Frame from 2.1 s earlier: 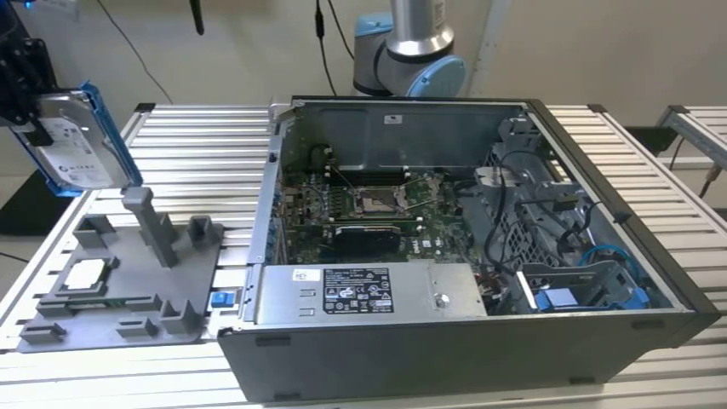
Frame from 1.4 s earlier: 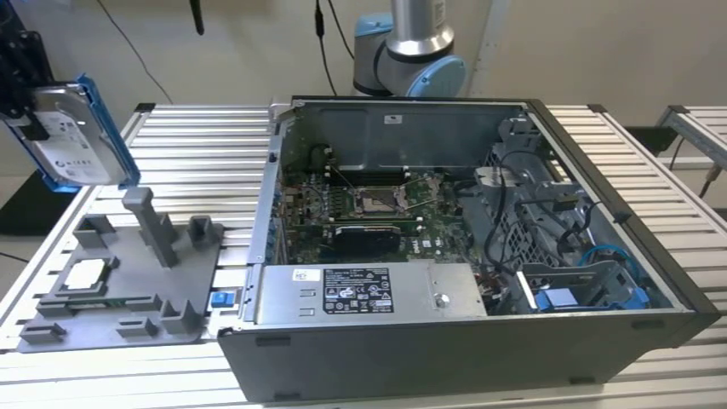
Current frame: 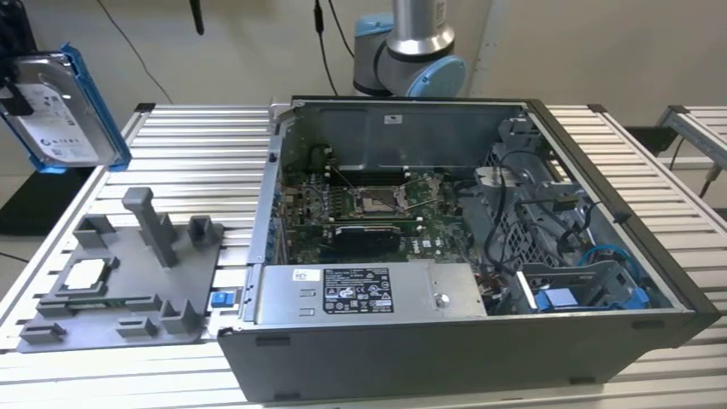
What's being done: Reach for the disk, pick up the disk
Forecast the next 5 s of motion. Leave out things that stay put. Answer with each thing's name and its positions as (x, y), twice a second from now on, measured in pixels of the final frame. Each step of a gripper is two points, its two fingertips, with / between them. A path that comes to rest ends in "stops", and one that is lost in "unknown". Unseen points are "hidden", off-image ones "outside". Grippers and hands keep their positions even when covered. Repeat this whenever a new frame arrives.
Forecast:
hard disk in blue caddy: (56, 109) (48, 95) (40, 80) (32, 64) (27, 54) (26, 53) (26, 52) (25, 51) (34, 51) (54, 51) (75, 51)
black gripper: (20, 114)/(28, 105) (11, 99)/(20, 91) (5, 84)/(12, 76) (2, 66)/(4, 60) (0, 55)/(0, 49) (0, 54)/(0, 48) (0, 53)/(0, 47) (0, 51)/(0, 46) (1, 51)/(6, 45) (14, 51)/(25, 45) (38, 51)/(49, 45)

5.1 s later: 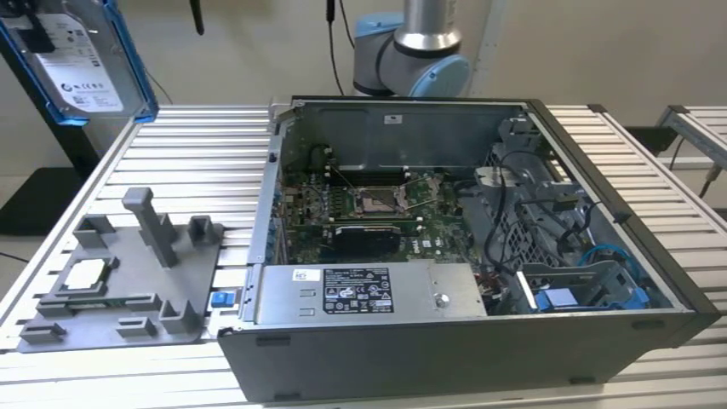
hard disk in blue caddy: (80, 51) (100, 51) (120, 51) (140, 51) (161, 51) (182, 51) (204, 51) (225, 51) (246, 51) (268, 51) (289, 51)
black gripper: (43, 51)/(53, 45) (65, 52)/(75, 46) (87, 52)/(96, 46) (109, 52)/(117, 47) (132, 52)/(139, 47) (154, 52)/(161, 47) (177, 52)/(183, 47) (200, 52)/(204, 47) (222, 52)/(226, 47) (244, 52)/(247, 47) (266, 52)/(268, 47)

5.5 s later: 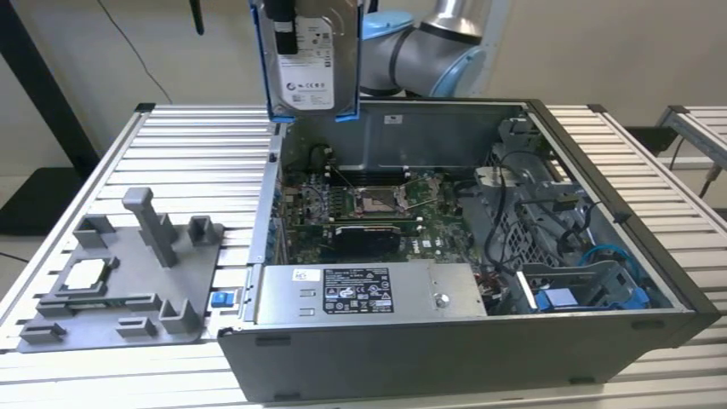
hard disk in blue caddy: (310, 51) (331, 51) (352, 51) (371, 51) (394, 51) (415, 50) (436, 50) (457, 50) (476, 50) (494, 50) (511, 50)
black gripper: (287, 52)/(290, 47) (308, 52)/(310, 47) (329, 52)/(331, 47) (349, 52)/(349, 47) (371, 52)/(371, 47) (392, 53)/(391, 47) (413, 53)/(412, 48) (435, 53)/(433, 48) (455, 54)/(452, 48) (473, 54)/(470, 48) (491, 55)/(487, 49)

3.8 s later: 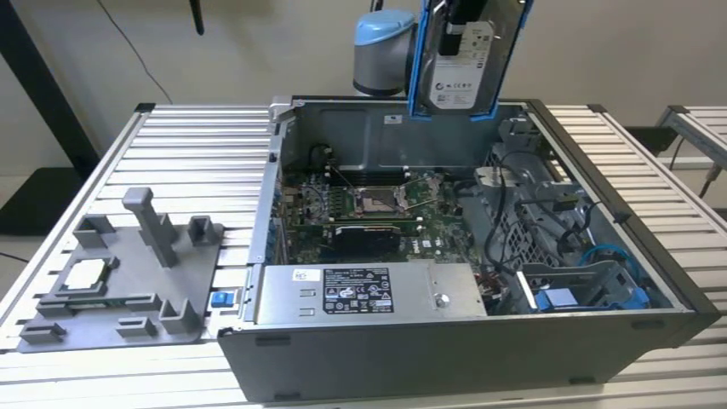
hard disk in blue caddy: (469, 50) (487, 50) (504, 50) (521, 50) (536, 50) (552, 50) (556, 50) (556, 50) (556, 50) (559, 52) (562, 56)
black gripper: (448, 53)/(445, 48) (466, 54)/(463, 48) (484, 54)/(480, 49) (500, 55)/(496, 49) (516, 55)/(511, 49) (532, 55)/(526, 49) (535, 55)/(529, 49) (535, 55)/(530, 49) (536, 56)/(530, 50) (537, 57)/(532, 51) (541, 59)/(535, 53)

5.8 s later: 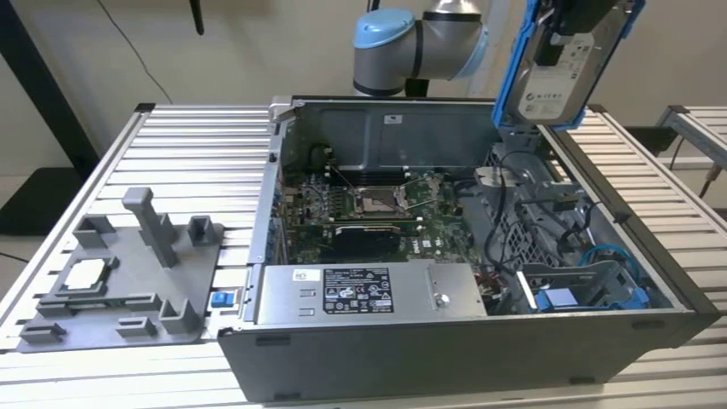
hard disk in blue caddy: (568, 60) (571, 63) (572, 63) (573, 64) (573, 64) (575, 66) (576, 67) (578, 69) (581, 71) (583, 73) (586, 76)
black gripper: (546, 65)/(541, 58) (548, 66)/(542, 59) (548, 67)/(543, 60) (549, 67)/(543, 60) (549, 67)/(543, 61) (551, 69)/(545, 62) (552, 71)/(547, 64) (554, 72)/(548, 66) (556, 74)/(550, 67) (558, 77)/(553, 70) (561, 80)/(555, 72)

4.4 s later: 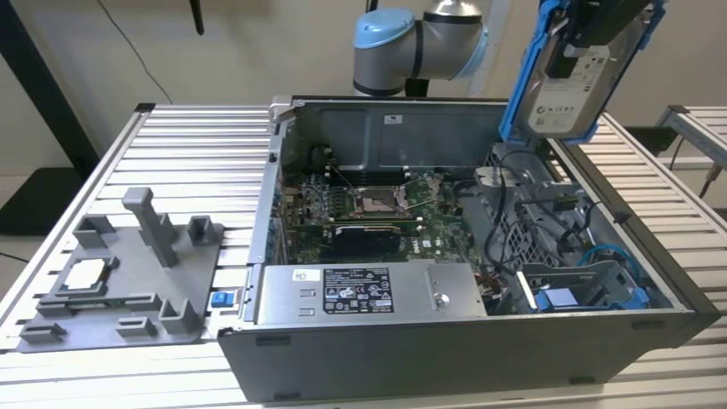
hard disk in blue caddy: (583, 73) (586, 76) (589, 79) (595, 83) (600, 88) (605, 93) (611, 98) (616, 103) (621, 108) (630, 118) (640, 131)
black gripper: (558, 76)/(552, 69) (561, 79)/(554, 71) (564, 83)/(557, 75) (568, 87)/(562, 79) (573, 92)/(566, 84) (577, 97)/(570, 89) (582, 102)/(575, 93) (587, 107)/(579, 98) (591, 112)/(583, 103) (599, 121)/(591, 112) (610, 134)/(601, 124)

